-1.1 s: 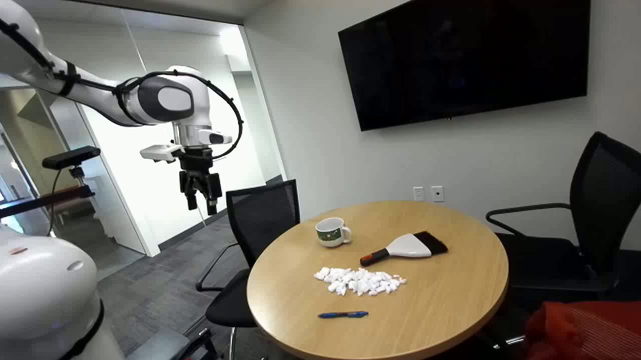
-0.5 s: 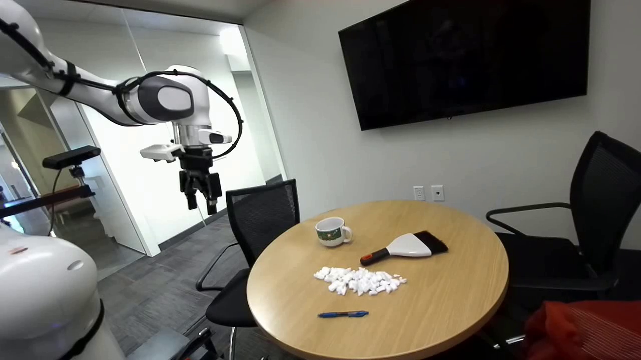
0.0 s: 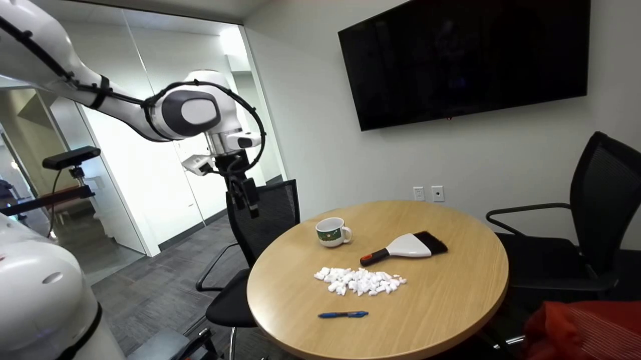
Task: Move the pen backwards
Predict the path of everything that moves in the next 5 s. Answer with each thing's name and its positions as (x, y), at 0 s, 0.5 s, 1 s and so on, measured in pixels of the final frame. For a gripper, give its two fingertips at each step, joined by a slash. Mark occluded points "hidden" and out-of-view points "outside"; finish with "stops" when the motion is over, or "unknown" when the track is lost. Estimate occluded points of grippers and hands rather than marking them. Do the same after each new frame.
blue pen: (344, 315) (344, 315) (344, 315) (344, 315) (344, 315) (344, 315) (344, 315) (344, 314) (346, 310) (366, 280) (388, 255)
gripper: (255, 216)/(242, 209) (299, 246)/(290, 232) (301, 252)/(293, 235) (314, 274)/(311, 251) (328, 288)/(327, 263) (345, 308)/(345, 282) (353, 321)/(351, 295) (356, 318)/(355, 307) (358, 312)/(358, 309) (377, 276)/(377, 273) (397, 256)/(397, 253)

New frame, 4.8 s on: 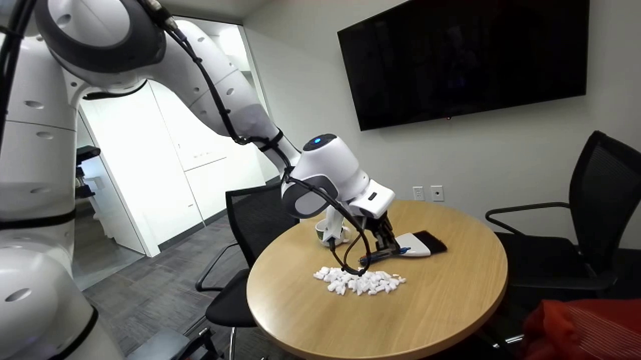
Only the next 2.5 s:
blue pen: (385, 255) (392, 256) (427, 253) (454, 265) stops
gripper: (398, 253)/(397, 250) (400, 257)/(399, 254) (444, 232)/(444, 229) (458, 231)/(458, 229) (461, 237)/(460, 226) (459, 232)/(457, 211)

